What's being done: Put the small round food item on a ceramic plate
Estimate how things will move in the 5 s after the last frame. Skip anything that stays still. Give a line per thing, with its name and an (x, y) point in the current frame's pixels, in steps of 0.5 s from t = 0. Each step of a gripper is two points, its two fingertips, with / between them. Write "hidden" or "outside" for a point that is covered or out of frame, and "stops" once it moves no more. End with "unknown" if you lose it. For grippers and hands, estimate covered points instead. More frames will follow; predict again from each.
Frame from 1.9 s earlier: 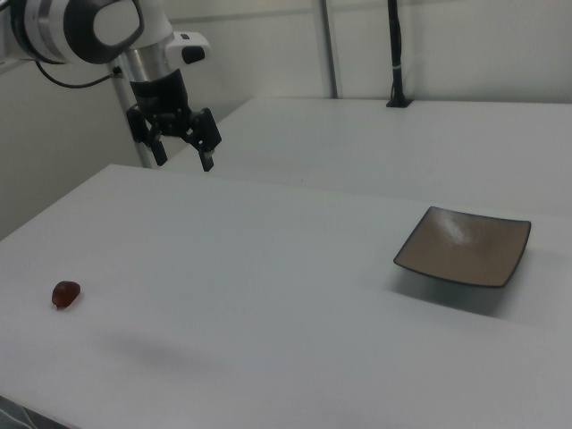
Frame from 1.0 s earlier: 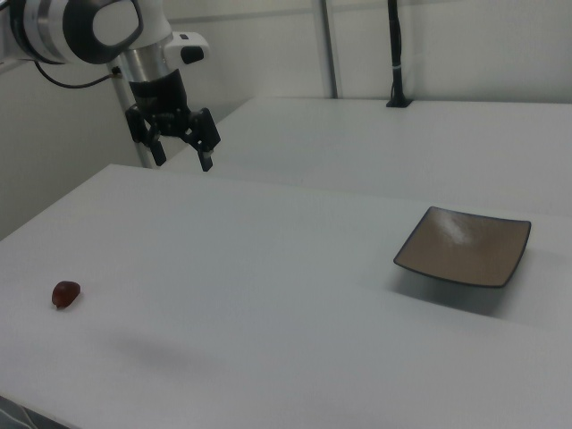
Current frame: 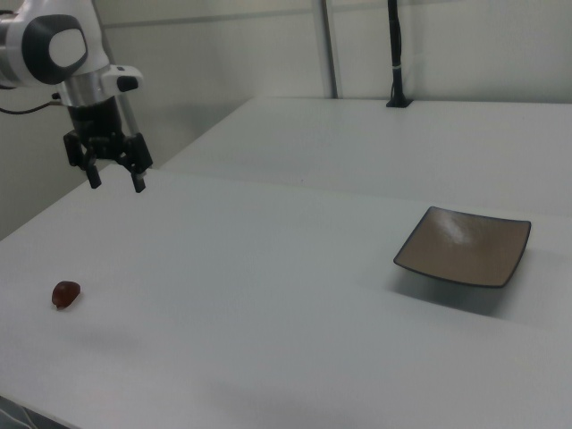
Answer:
small reddish-brown food item: (65, 294) (65, 294) (65, 294) (65, 294) (65, 294) (66, 294) (66, 294) (67, 294) (78, 284) (102, 261) (132, 233)
gripper: (140, 191)/(100, 187) (89, 202)/(49, 199) (49, 222)/(12, 217) (57, 243)/(25, 235) (72, 269)/(42, 261) (77, 287)/(46, 279) (80, 297)/(49, 291) (82, 300)/(56, 296) (75, 300)/(65, 298) (92, 283)/(85, 282) (134, 240)/(128, 239)

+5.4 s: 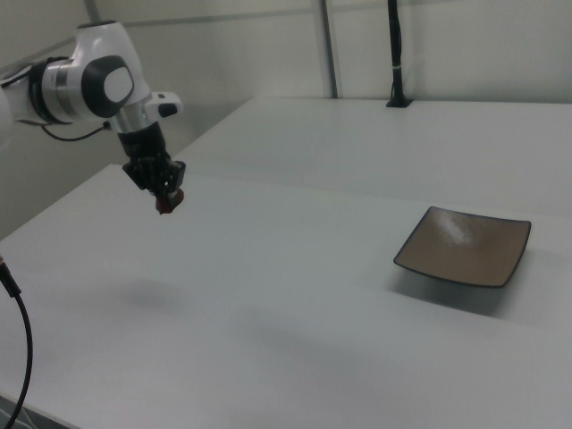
small reddish-brown food item: (169, 200) (238, 195) (306, 190) (365, 205) (423, 220) (445, 238) (452, 247) (454, 246) stops
gripper: (173, 207)/(165, 207) (236, 200)/(227, 200) (312, 195)/(302, 195) (399, 199)/(388, 199) (439, 218)/(428, 218) (453, 246)/(442, 246) (465, 250)/(447, 250) (473, 248)/(440, 248) (453, 193)/(411, 197) (342, 145)/(298, 147) (228, 142)/(184, 137)

